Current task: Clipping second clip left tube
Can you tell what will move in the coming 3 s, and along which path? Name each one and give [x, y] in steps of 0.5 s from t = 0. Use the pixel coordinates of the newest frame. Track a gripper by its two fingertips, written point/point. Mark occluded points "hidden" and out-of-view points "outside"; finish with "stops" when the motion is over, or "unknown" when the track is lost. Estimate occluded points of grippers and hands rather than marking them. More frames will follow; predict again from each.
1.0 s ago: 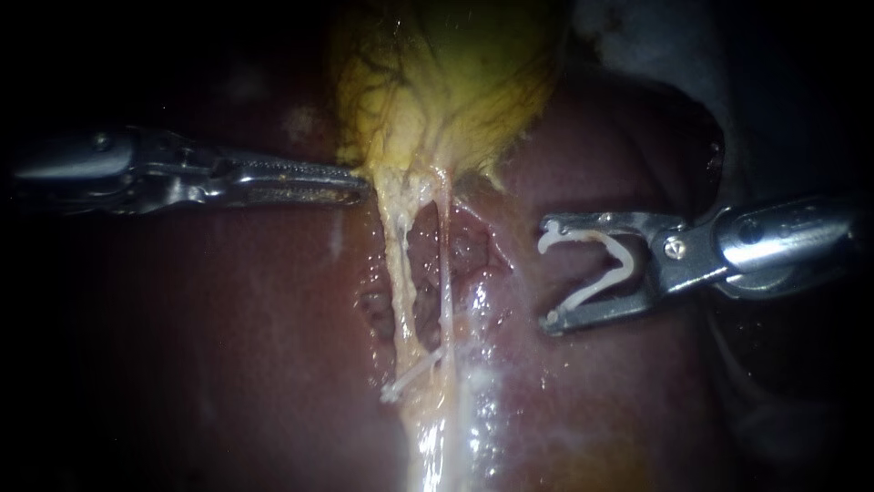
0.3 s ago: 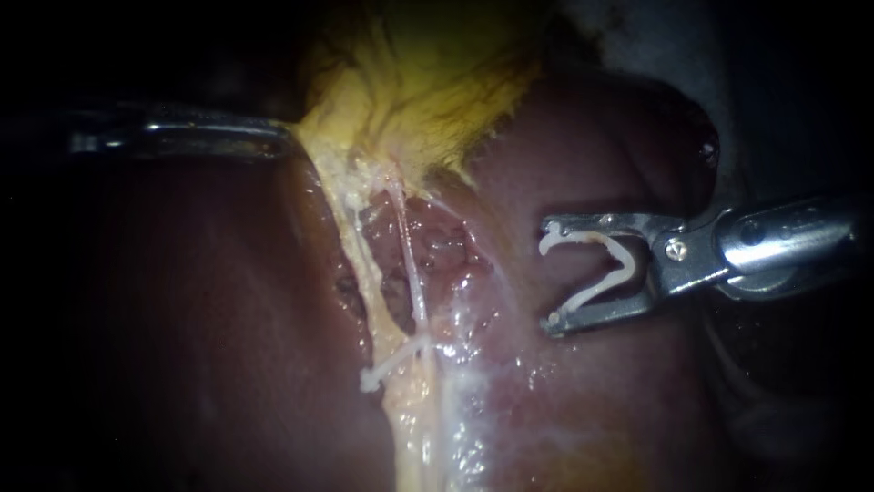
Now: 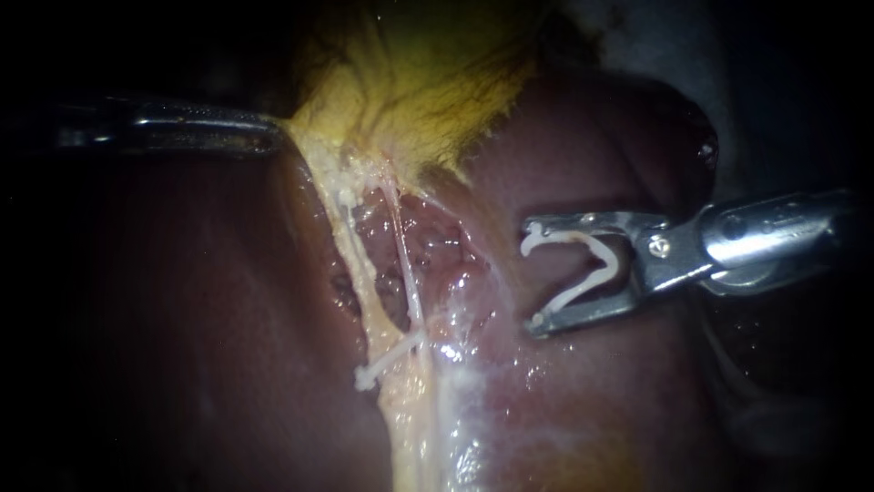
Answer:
white surgical clip: [572, 271] [493, 292] [445, 309] [426, 312] [410, 325] [396, 341] [381, 356]
right gripper: [524, 225]/[526, 331] [451, 258]/[445, 354] [403, 280]/[407, 361] [385, 284]/[391, 357] [368, 305]/[376, 368] [352, 330]/[361, 381] [335, 356]/[346, 395]

